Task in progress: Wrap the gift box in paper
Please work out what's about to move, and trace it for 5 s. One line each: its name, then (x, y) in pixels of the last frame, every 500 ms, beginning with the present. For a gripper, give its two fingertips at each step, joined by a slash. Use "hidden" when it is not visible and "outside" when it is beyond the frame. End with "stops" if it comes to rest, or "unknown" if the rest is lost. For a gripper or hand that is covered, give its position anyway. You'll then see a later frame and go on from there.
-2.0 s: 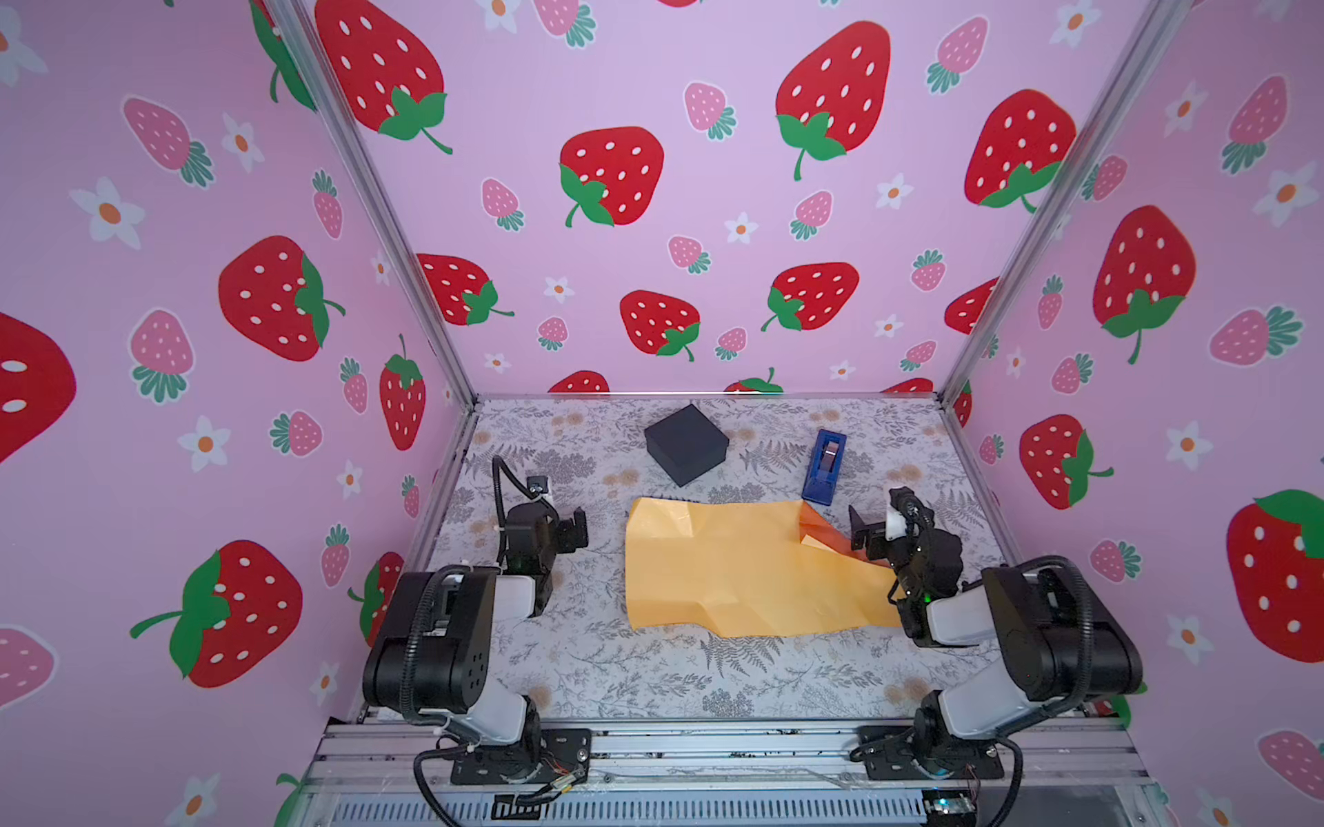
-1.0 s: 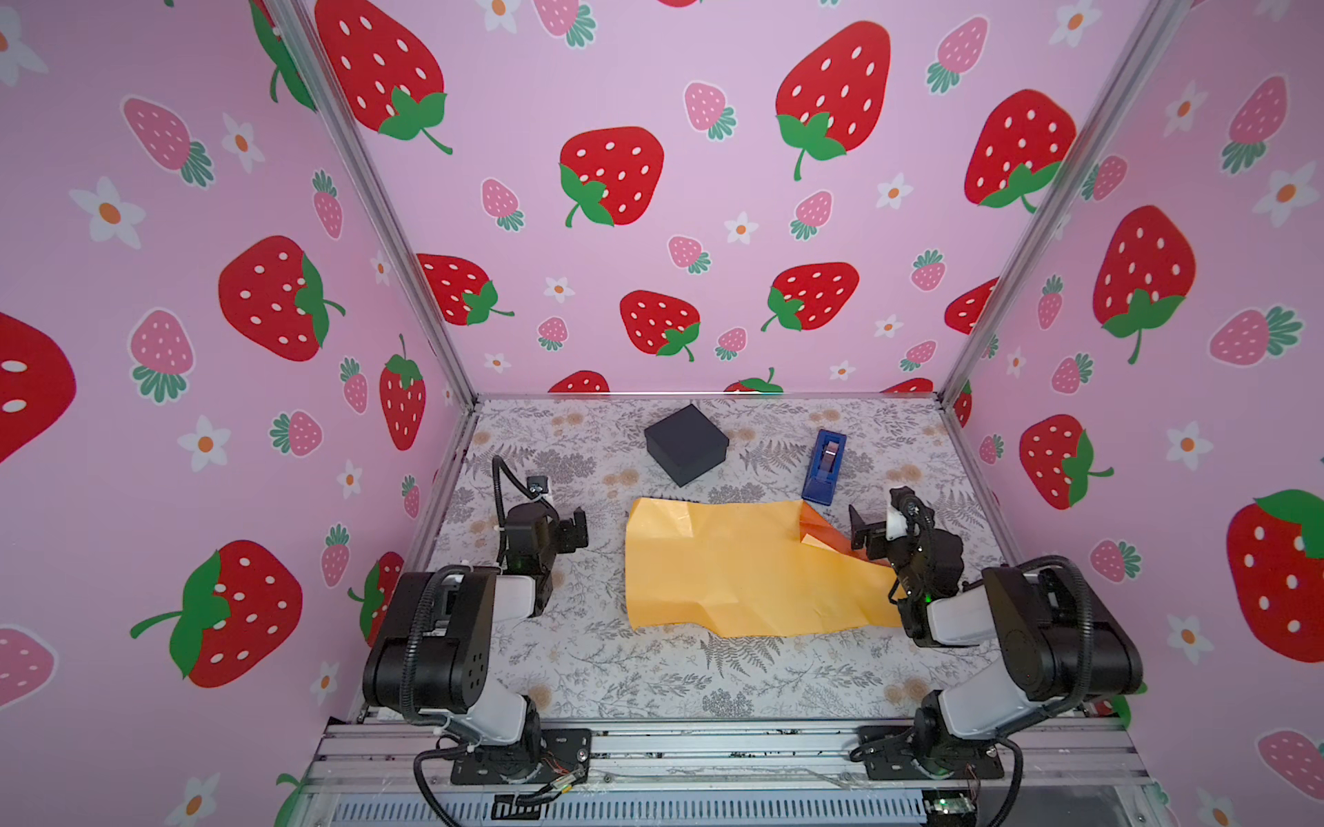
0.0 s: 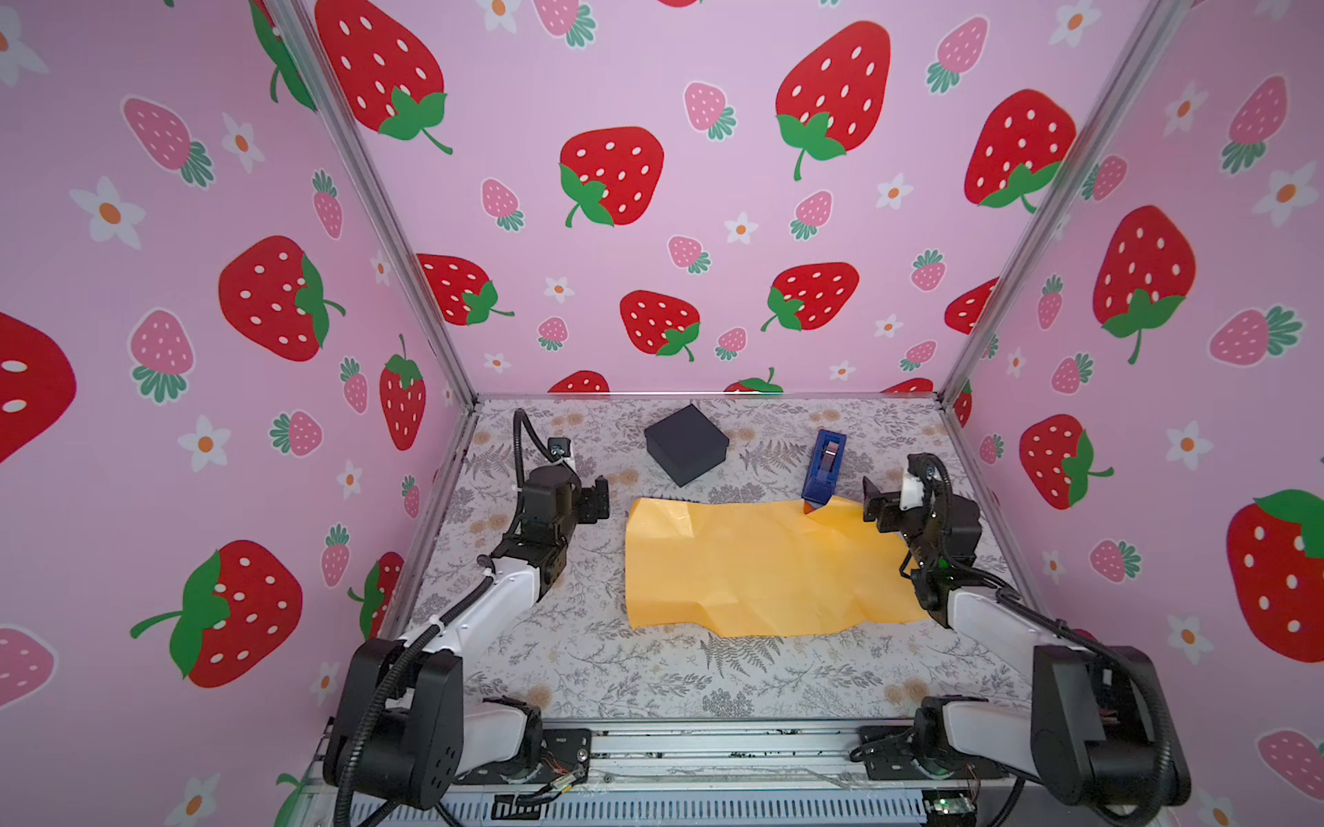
yellow-orange wrapping paper: (770, 566) (774, 562) (774, 562) (774, 562) (774, 562) (774, 562) (774, 562) (764, 559) (719, 552) (708, 554) (708, 554)
robot's left gripper: (548, 479)/(595, 479) (587, 503)/(626, 497) (612, 561)/(644, 550) (632, 576)/(642, 571) (621, 558)/(621, 558) (598, 554)/(611, 548) (626, 573)/(637, 564) (628, 553)/(628, 553) (582, 546)/(582, 546) (549, 533)/(566, 527) (634, 560)/(651, 557)
robot's right gripper: (864, 478)/(911, 475) (849, 489)/(884, 489) (850, 494)/(886, 498) (857, 496)/(890, 504) (843, 496)/(869, 502) (822, 503)/(846, 510) (819, 503)/(841, 510) (819, 507)/(840, 514) (799, 510)/(819, 516) (764, 511)/(782, 515) (745, 536)/(761, 540)

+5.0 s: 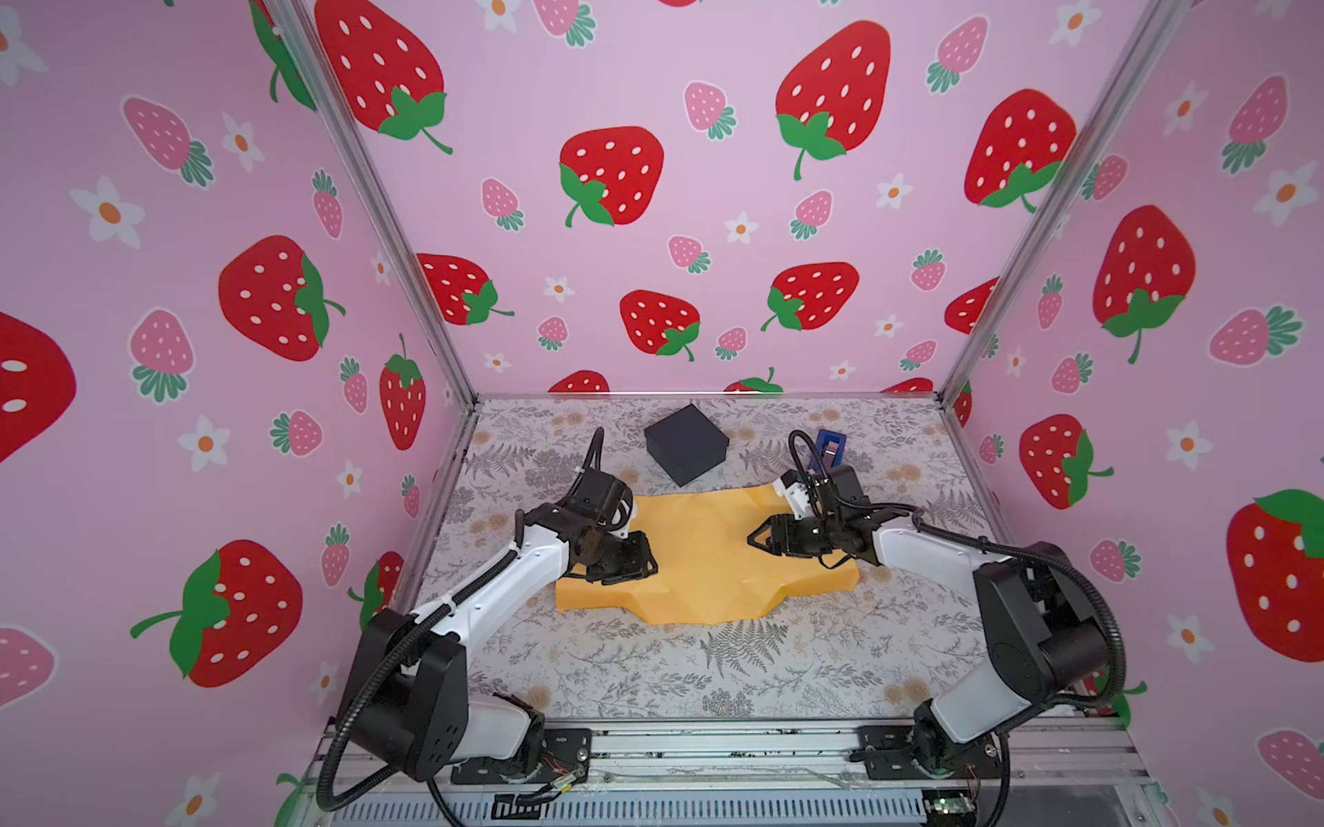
robot's left gripper: (637, 567)/(654, 563) (631, 602)/(650, 597) (609, 607)/(628, 600) (607, 592)/(628, 585) (612, 618)/(631, 612) (608, 625)/(629, 617) (616, 569)/(637, 561) (627, 526)/(652, 517) (633, 484)/(657, 475) (640, 455)/(662, 446) (661, 462)/(680, 454)
robot's right gripper: (747, 538)/(763, 542) (840, 506)/(862, 519) (810, 553)/(825, 563) (817, 525)/(837, 534) (761, 495)/(778, 502) (780, 500)/(799, 508) (758, 425)/(776, 431) (723, 421)/(738, 426) (715, 451)/(725, 456) (707, 465)/(720, 473) (708, 444)/(720, 453)

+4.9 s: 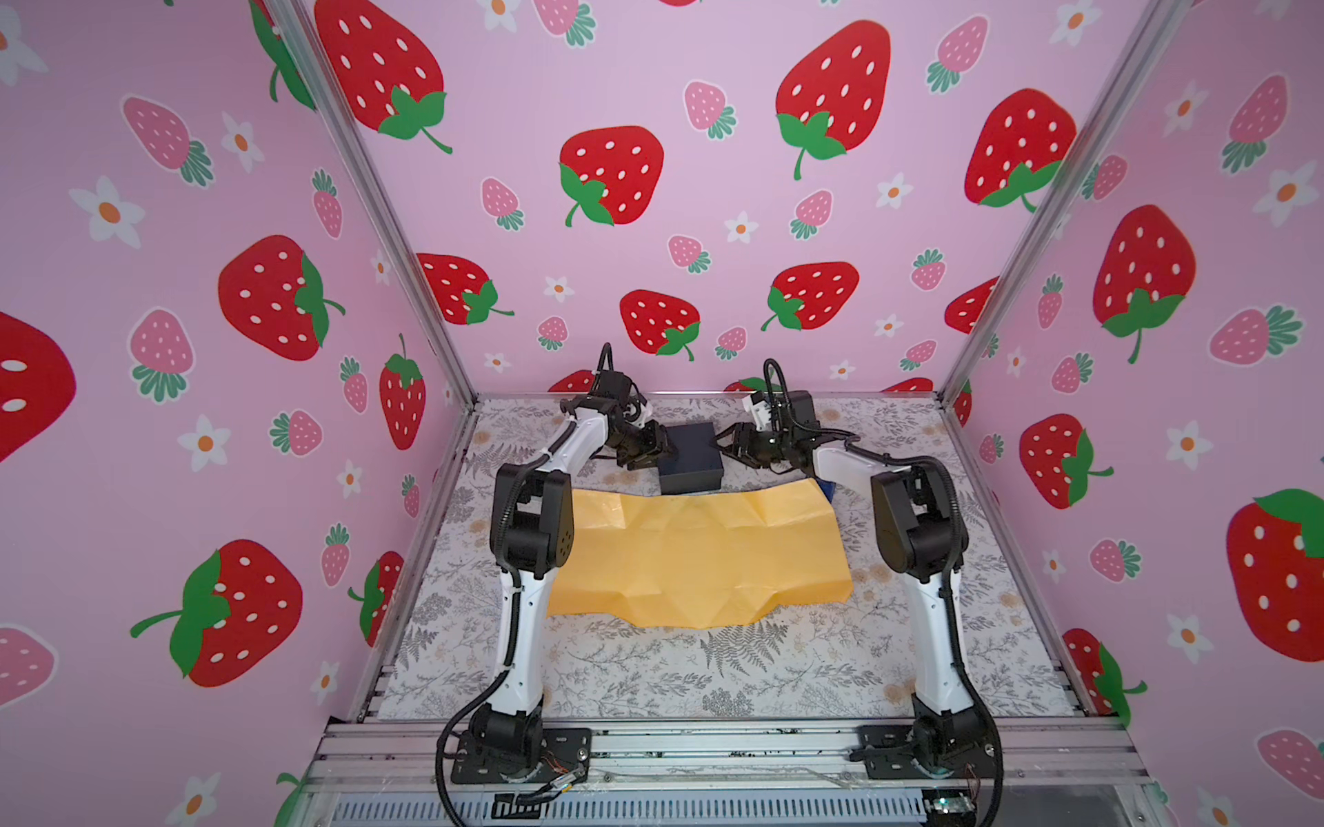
dark navy gift box: (689, 457) (695, 459) (696, 458) (698, 456) (699, 453) (699, 449) (694, 435) (697, 489) (706, 532) (710, 542) (712, 544)
robot's left gripper: (659, 461)/(677, 453) (662, 460)/(683, 452) (652, 463)/(681, 449) (659, 468)/(688, 450) (671, 464)/(694, 444) (684, 459)/(702, 442) (679, 448)/(697, 432) (674, 490)/(694, 473) (690, 548)/(712, 531) stops
robot's right gripper: (708, 440)/(720, 450) (715, 449)/(721, 455) (725, 450)/(728, 453) (731, 449)/(733, 452) (731, 449)/(734, 452) (735, 458)/(739, 461) (763, 417)/(768, 421) (780, 460)/(787, 466) (789, 491)/(795, 496) stops

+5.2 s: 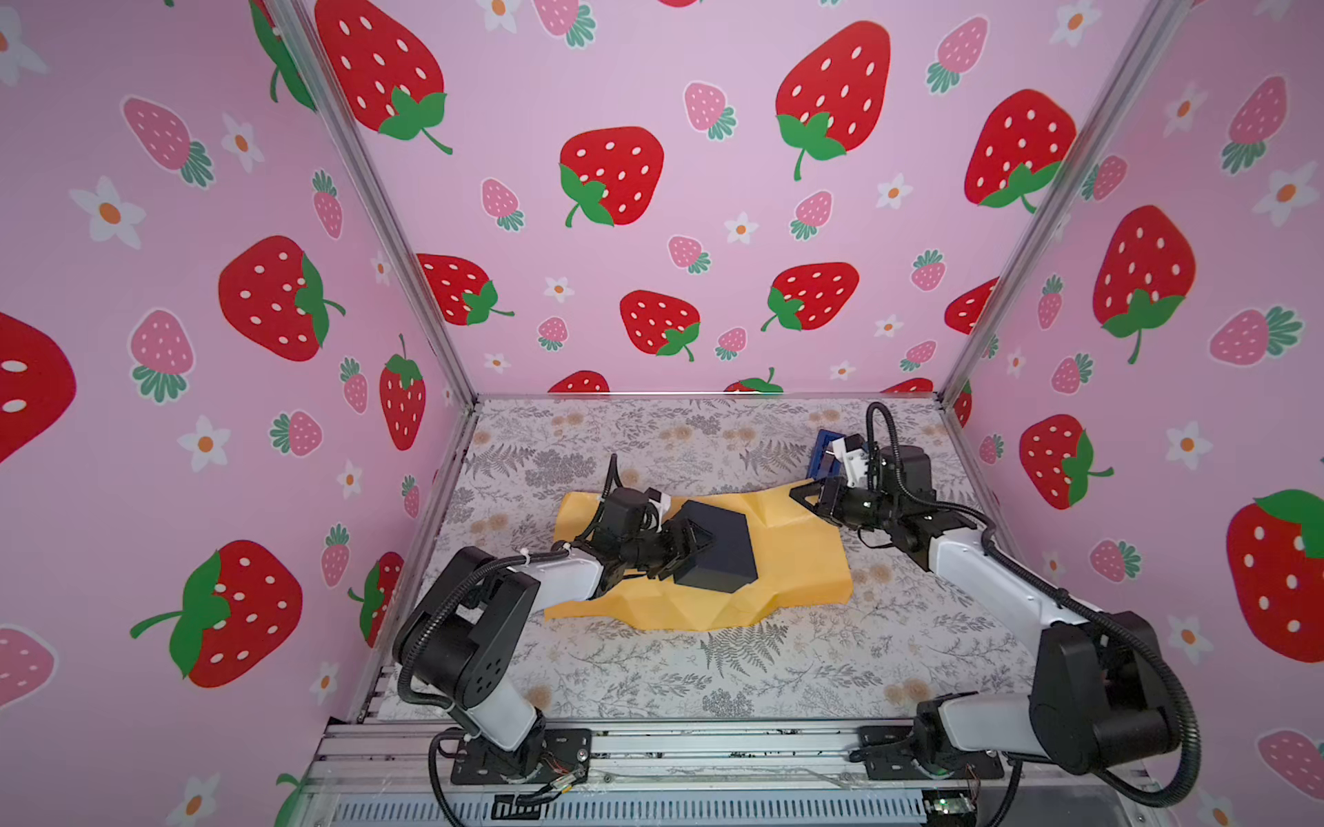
robot's left gripper: (694, 556)/(715, 539) (694, 554)/(714, 537) (677, 557)/(709, 540) (665, 557)/(703, 542) (659, 556)/(699, 543) (667, 565)/(700, 548) (653, 563)/(687, 545) (658, 561)/(688, 544) (668, 553)/(695, 534) (665, 543)/(693, 525) (663, 535)/(691, 517)
robot's right gripper: (790, 493)/(795, 497) (789, 494)/(794, 498) (784, 497)/(790, 502) (756, 517)/(770, 525) (741, 524)/(758, 533) (736, 522)/(753, 531) (734, 524)/(750, 532) (726, 536)/(741, 543) (719, 530)/(733, 537) stops

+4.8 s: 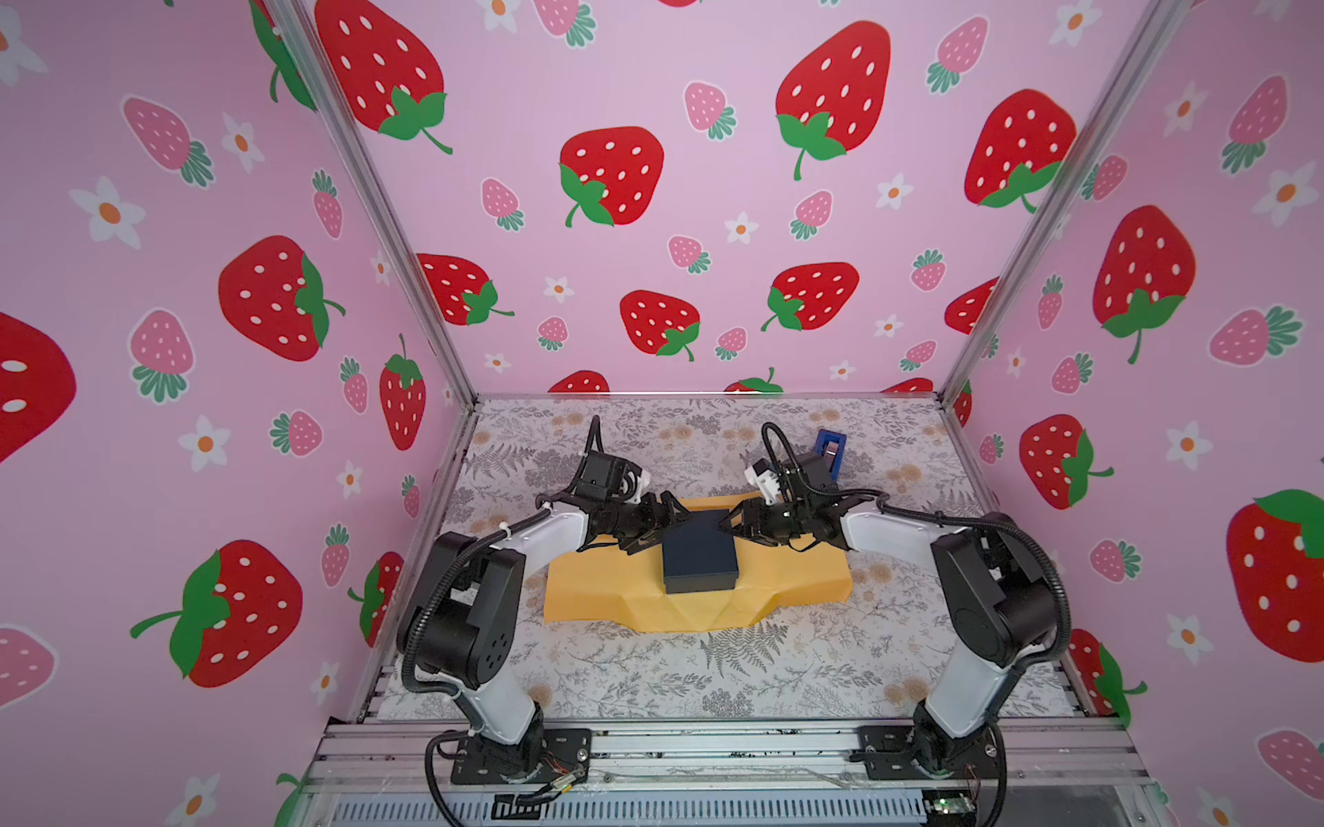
robot's right gripper: (716, 527)/(730, 533) (716, 527)/(729, 533) (715, 527)/(729, 534) (720, 522)/(737, 529) (743, 500)/(761, 508) (761, 498)/(778, 506) (768, 496)/(785, 505) (827, 511)/(844, 523) (832, 560)/(845, 571) (837, 567)/(854, 581) (824, 581)/(833, 594)

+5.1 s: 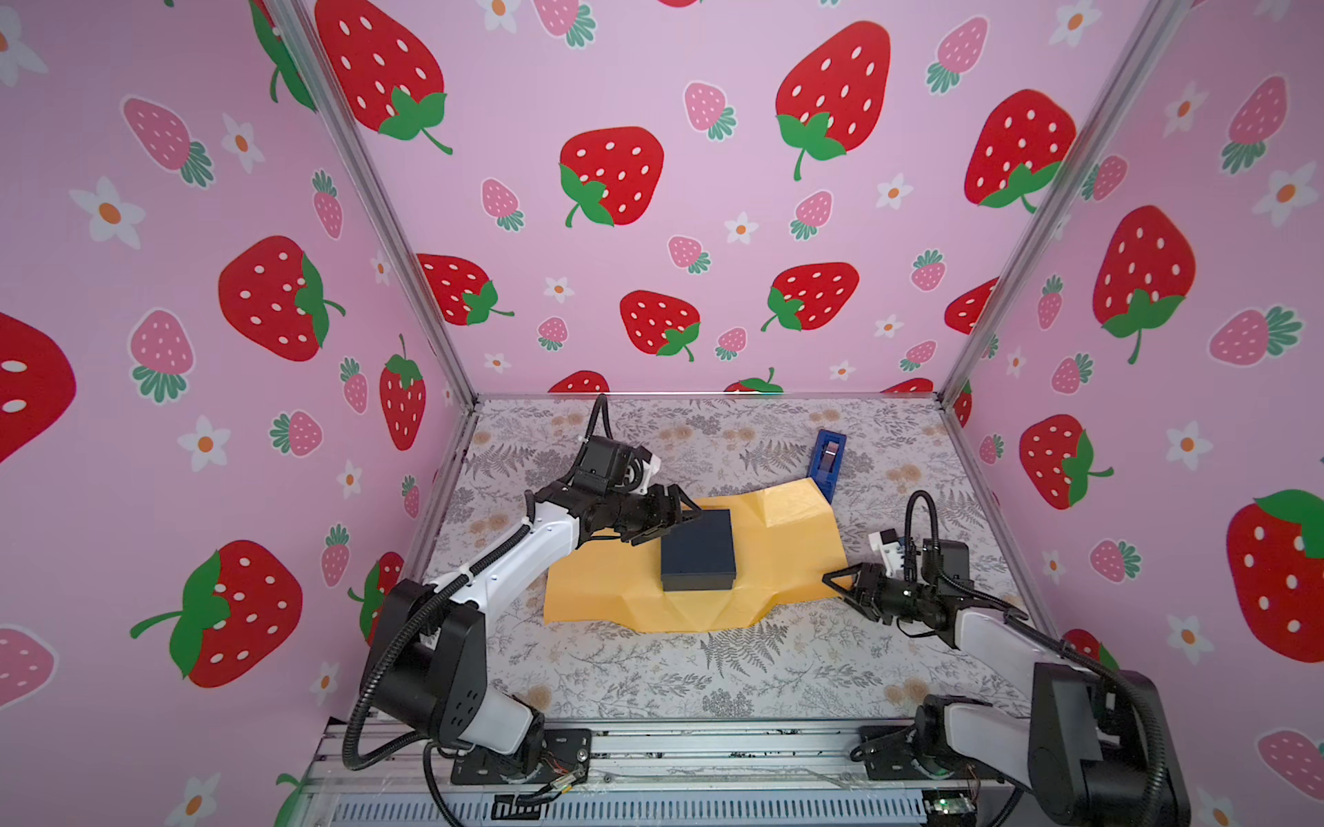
yellow-orange wrapping paper: (699, 558) (700, 558) (699, 559) (685, 561) (672, 563) (664, 564) (662, 564) stops
robot's left gripper: (672, 526)/(700, 513) (672, 526)/(700, 513) (672, 524)/(700, 512) (688, 521)/(719, 509) (721, 516)/(753, 507) (721, 520)/(732, 517) (713, 518)/(728, 515) (713, 515)/(714, 514) (687, 511)/(687, 511) (677, 522)/(677, 522) (659, 530)/(672, 528)
robot's right gripper: (824, 578)/(831, 590) (827, 586)/(831, 593) (834, 588)/(834, 588) (800, 571)/(800, 571) (754, 583)/(754, 583) (739, 581)/(740, 581) (728, 584)/(729, 584) (720, 577)/(731, 576) (738, 546)/(755, 549) (712, 545)/(725, 548) (702, 553)/(714, 556)

